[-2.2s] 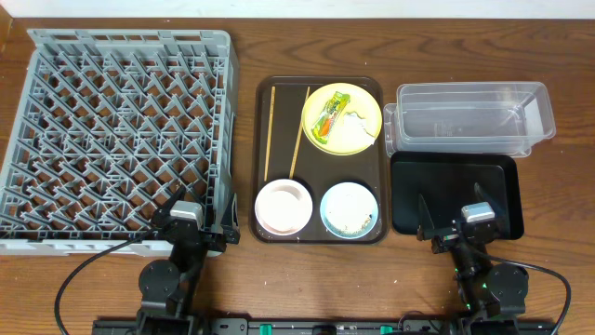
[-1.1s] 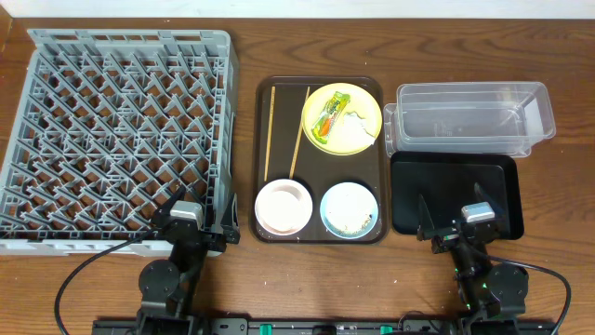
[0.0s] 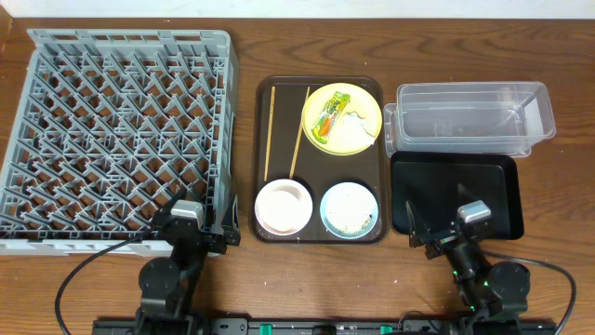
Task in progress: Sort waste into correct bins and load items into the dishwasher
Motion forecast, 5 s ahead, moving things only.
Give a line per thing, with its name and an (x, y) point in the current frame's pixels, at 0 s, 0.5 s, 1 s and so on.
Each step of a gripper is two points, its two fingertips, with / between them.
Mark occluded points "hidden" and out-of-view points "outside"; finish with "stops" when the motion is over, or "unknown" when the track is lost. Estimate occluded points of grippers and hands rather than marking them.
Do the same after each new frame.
green and orange snack wrapper: (330, 116) (330, 116) (330, 116) (330, 116) (329, 116) (386, 88) (428, 114) (435, 124) stops
crumpled white napkin: (359, 127) (359, 127) (359, 127) (359, 127) (359, 127) (360, 126) (361, 126) hidden hidden hidden (372, 130)
robot's left gripper: (187, 190)/(234, 197) (187, 171)/(236, 174) (195, 160)/(244, 160) stops
robot's right gripper: (410, 202)/(457, 187) (405, 151)/(449, 140) (364, 109)/(400, 107) (319, 108)/(342, 108) (326, 123)/(329, 123) (374, 88)/(374, 88) (429, 88)/(451, 106) (358, 86)/(382, 85) (346, 112)/(370, 104) (357, 119)/(357, 119) (402, 76)/(402, 76)

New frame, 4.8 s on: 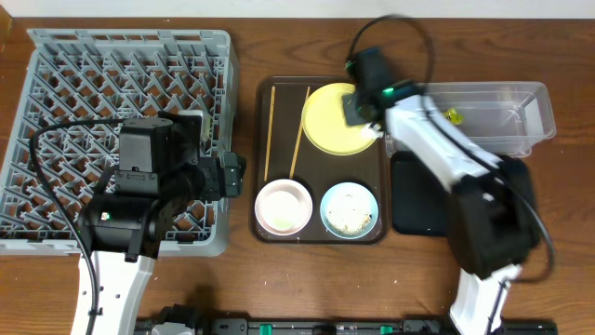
crumpled white napkin: (372, 130) hidden hidden hidden (440, 118) stops
light blue bowl: (349, 210) (349, 210) (349, 210) (350, 210) (352, 210) (358, 187) (389, 174) (418, 164) (429, 163) stops
rice and food scraps: (350, 212) (350, 212) (350, 212) (351, 213) (352, 213) (358, 191) (392, 181) (425, 189) (440, 200) (445, 203) (445, 200)
robot's right gripper: (364, 102)/(364, 102) (427, 86)/(456, 94) (374, 129)/(392, 129) (317, 210)/(330, 204) (324, 221)/(329, 219) (333, 203)/(333, 203) (370, 163)/(370, 163) (411, 155)/(411, 155) (435, 162)/(435, 162) (436, 158)/(436, 158) (427, 161)/(427, 161)

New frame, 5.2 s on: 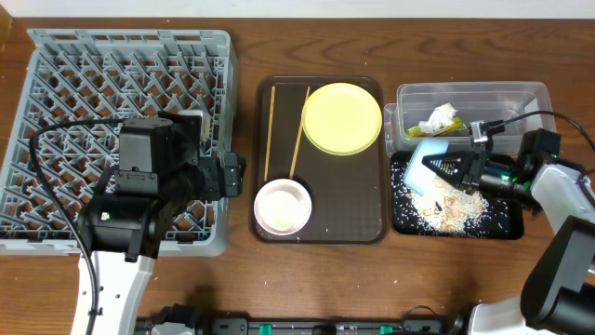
light blue bowl: (425, 166) (390, 176) (354, 187) stops
white cup: (282, 207) (282, 207) (282, 207) (282, 207) (283, 207) (284, 206) (293, 155) (280, 156) (264, 158) (239, 147) (178, 174)
robot's left gripper: (196, 160)/(244, 161) (196, 160)/(244, 161) (196, 160)/(244, 161) (213, 176)/(258, 177) (168, 189)/(213, 167) (194, 178)/(238, 166) (248, 150)/(265, 157) (269, 162)/(276, 174) (274, 165)/(278, 175) (218, 165)/(242, 159) (89, 218)/(113, 188)
robot's right gripper: (424, 161)/(424, 161) (359, 173)/(359, 173) (329, 194)/(340, 191) (329, 150)/(352, 147) (287, 197)/(307, 187) (300, 191)/(300, 191) (319, 121)/(319, 121) (282, 141)/(282, 141) (277, 150)/(278, 135) (328, 122)/(337, 112) (333, 142)/(353, 136)

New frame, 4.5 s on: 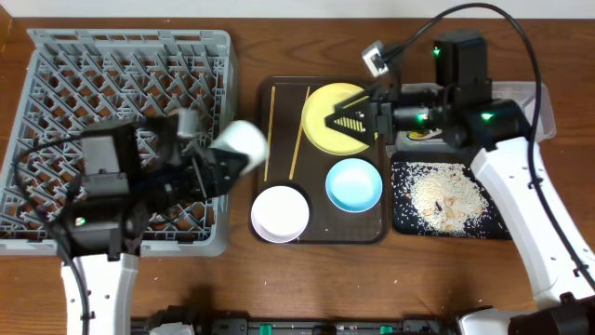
white cup: (239, 147) (178, 174) (117, 200) (108, 206) (109, 206) (109, 206) (110, 205) (111, 204) hidden hidden hidden
robot's left gripper: (218, 165)/(242, 159) (89, 218)/(113, 188) (94, 222)/(114, 192) (93, 230)/(113, 189) (107, 202)/(118, 187) (102, 211)/(112, 195) (90, 205)/(101, 188) (118, 174)/(139, 156) (188, 175)/(235, 177) stops
robot's right gripper: (328, 122)/(337, 112) (333, 142)/(353, 136) (332, 145)/(353, 138) (334, 146)/(356, 139) (334, 146)/(356, 139) (334, 147)/(357, 139) (334, 147)/(357, 140) (334, 134)/(357, 127) (313, 144)/(338, 136) (304, 146)/(345, 135) (323, 147)/(366, 130)

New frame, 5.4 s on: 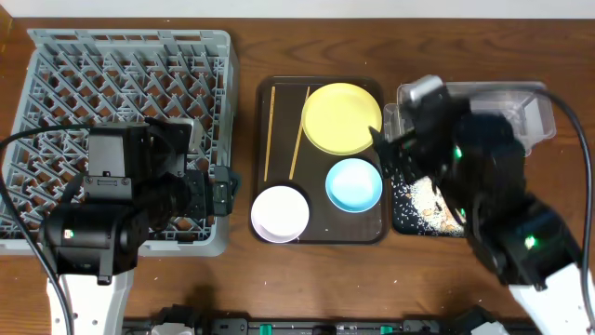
wooden chopstick: (299, 133) (299, 133) (299, 133) (299, 133) (299, 133) (299, 133) (299, 133) (299, 133) (297, 136) (236, 91) (214, 114)
robot's left gripper: (187, 175)/(238, 178) (187, 174)/(238, 178) (187, 174)/(238, 178) (187, 174)/(238, 178) (187, 174)/(238, 178) (220, 137)/(267, 141) (266, 142)/(292, 147) (286, 158)/(303, 162) (290, 165)/(292, 165) (232, 127)/(233, 127) (209, 143)/(214, 143)
robot's right gripper: (375, 130)/(430, 102) (407, 191)/(460, 173) (422, 195)/(475, 186) stops

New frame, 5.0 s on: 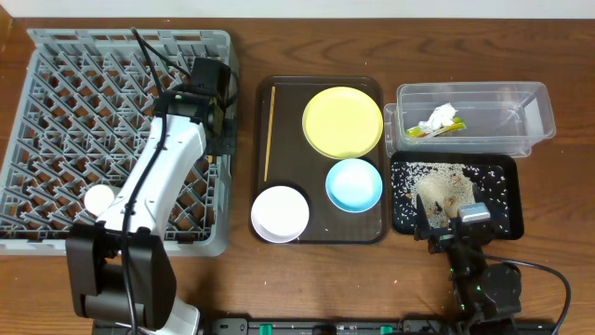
wooden chopstick: (270, 133) (270, 133) (271, 133) (273, 134) (273, 134) (276, 135) (288, 143) (296, 147) (294, 150) (281, 152) (247, 111)
robot's left gripper: (209, 143)/(214, 143) (249, 131)/(267, 133) (270, 134)/(286, 138) (271, 146)/(279, 148) (277, 151)/(278, 151) (249, 126)/(251, 127) (246, 117)/(261, 118) (274, 139)/(285, 132) (290, 147)/(296, 143) (283, 155)/(284, 154) (253, 95)/(255, 95)

